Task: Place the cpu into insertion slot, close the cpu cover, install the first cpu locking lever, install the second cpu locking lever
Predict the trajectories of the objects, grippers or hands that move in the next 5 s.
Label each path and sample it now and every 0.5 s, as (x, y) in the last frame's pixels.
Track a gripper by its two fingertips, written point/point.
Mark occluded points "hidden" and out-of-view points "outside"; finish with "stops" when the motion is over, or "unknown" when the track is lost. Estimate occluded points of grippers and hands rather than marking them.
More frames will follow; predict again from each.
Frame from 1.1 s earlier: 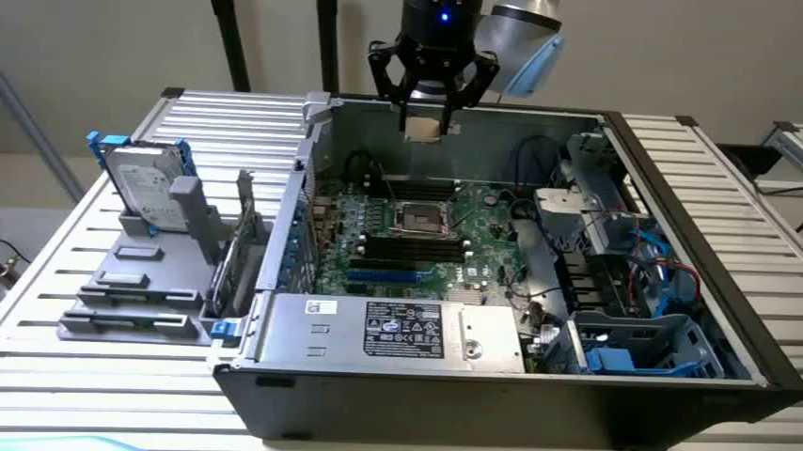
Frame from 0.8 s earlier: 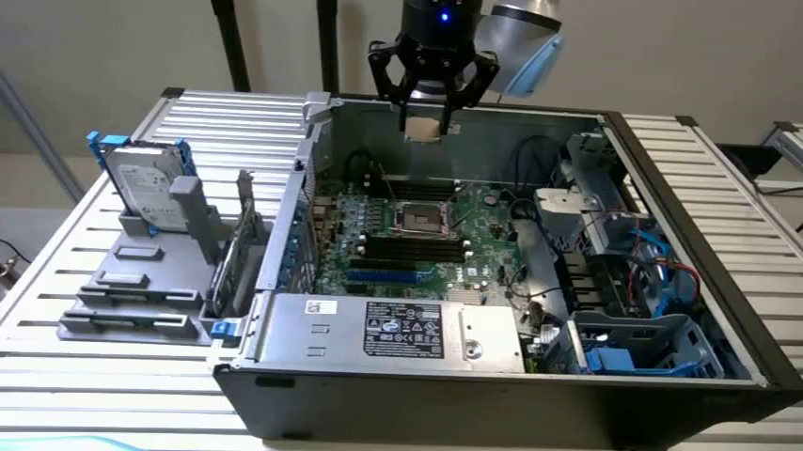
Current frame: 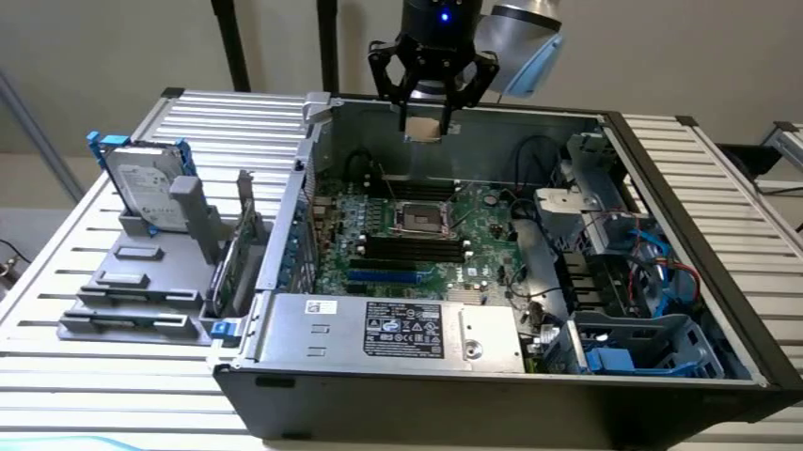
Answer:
square silver CPU: (423, 129) (426, 132) (428, 134) (431, 137) (433, 140) (433, 142) stops
gripper: (439, 131)/(404, 128) (439, 131)/(404, 128) (446, 133)/(411, 130) (448, 139)/(414, 135) (449, 144)/(415, 139) (449, 147)/(415, 141) (449, 150)/(417, 141) stops

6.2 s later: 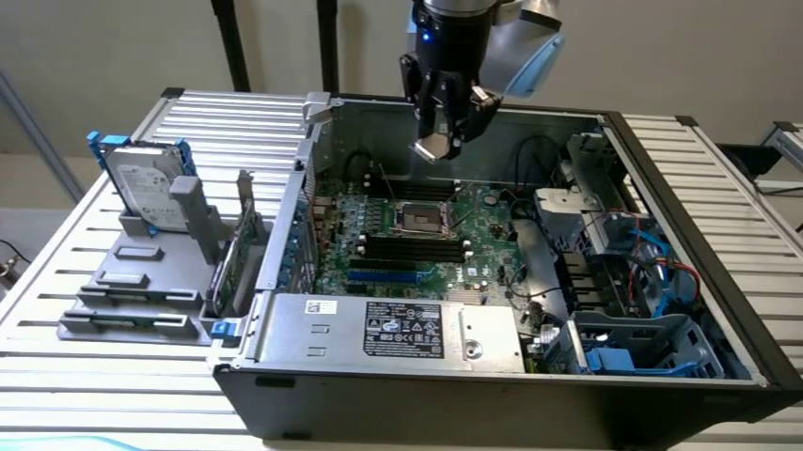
gripper: (450, 157)/(426, 140) (449, 158)/(428, 140) (449, 159)/(430, 141) (448, 160)/(432, 141) (447, 161)/(434, 141) (446, 162)/(436, 142) (445, 162)/(438, 142) (444, 163)/(439, 143) (441, 166)/(440, 146) (440, 172)/(439, 152) (438, 177)/(437, 157)

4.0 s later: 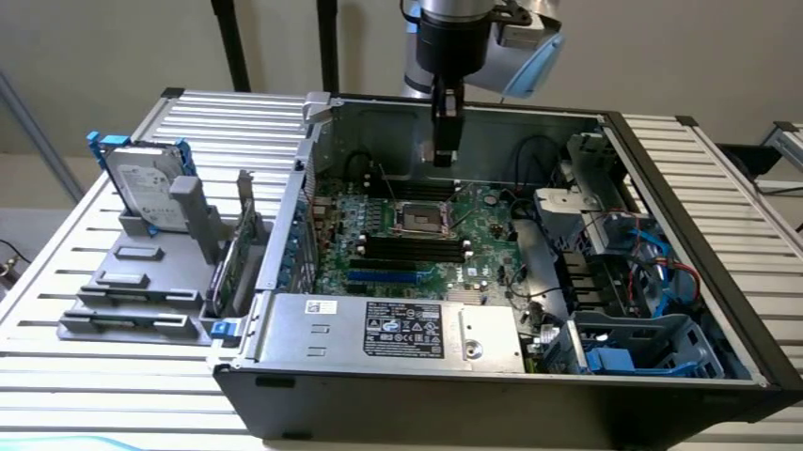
square silver CPU: (438, 153) (437, 157) (436, 162) (435, 166) (434, 170) (433, 176) (432, 181) (431, 185) (430, 189) (429, 194) (428, 198)
gripper: (441, 166)/(440, 146) (440, 172)/(439, 152) (438, 177)/(437, 157) (436, 181)/(435, 161) (435, 186)/(433, 165) (435, 191)/(432, 170) (434, 196)/(431, 175) (433, 201)/(430, 180) (432, 206)/(429, 185) (431, 211)/(429, 190) (430, 216)/(428, 195)

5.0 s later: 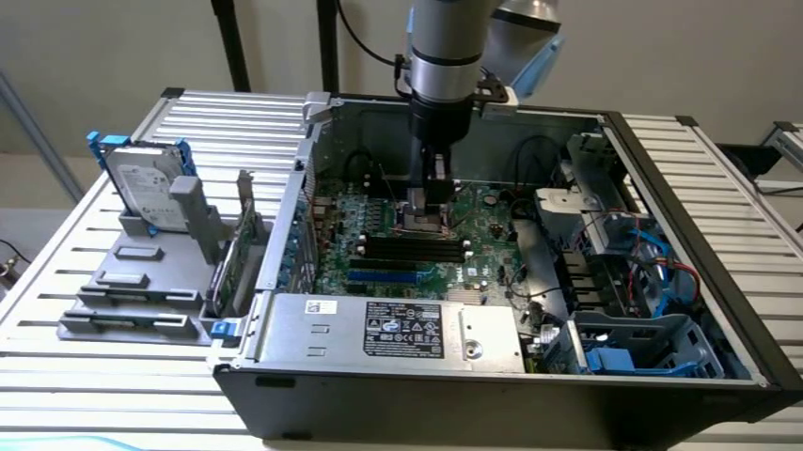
square silver CPU: (428, 198) (426, 203) (425, 208) (424, 212) stops
gripper: (430, 216)/(428, 195) (429, 220)/(427, 199) (428, 225)/(426, 204) (427, 229)/(425, 208) stops

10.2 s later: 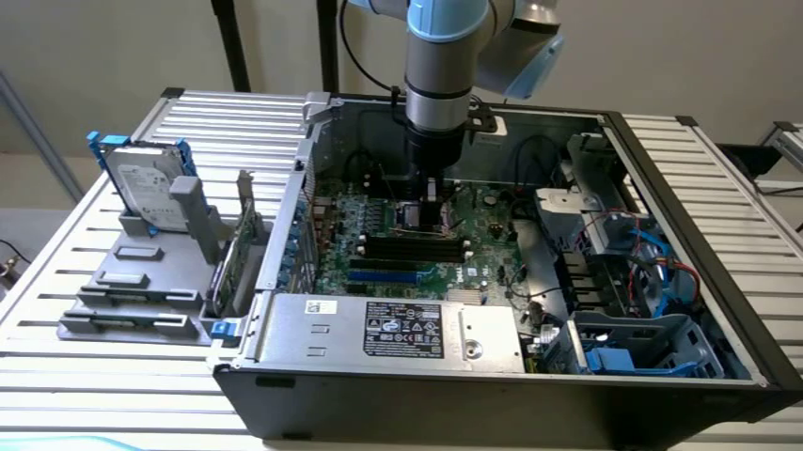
gripper: (425, 235)/(424, 214) (425, 235)/(424, 211) (426, 229)/(425, 205) (421, 224)/(420, 203) (406, 218)/(406, 208) (393, 214)/(393, 212) (392, 213)/(392, 212) (392, 213)/(392, 212) (392, 213)/(392, 212) (395, 213)/(395, 213) (409, 211)/(409, 211)

